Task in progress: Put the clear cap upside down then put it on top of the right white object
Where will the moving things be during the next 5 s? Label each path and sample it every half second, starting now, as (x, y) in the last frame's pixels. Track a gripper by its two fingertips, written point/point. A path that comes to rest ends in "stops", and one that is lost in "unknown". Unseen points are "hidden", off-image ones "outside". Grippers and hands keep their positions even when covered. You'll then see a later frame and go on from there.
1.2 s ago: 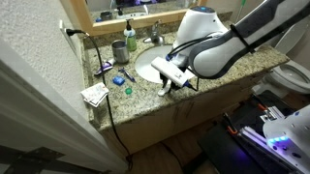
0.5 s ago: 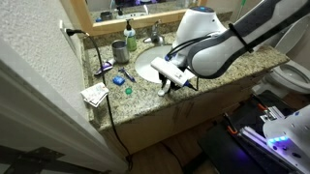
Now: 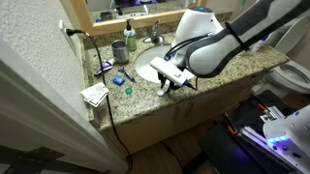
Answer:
gripper: (167, 91)/(162, 87) (170, 92)/(161, 86) (174, 92)/(159, 82) (175, 85)/(158, 72) (178, 86)/(162, 73) (177, 90)/(162, 79) (175, 94)/(162, 84) (169, 92)/(163, 87) (167, 92)/(162, 88) (172, 93)/(161, 85) (173, 89)/(160, 78)

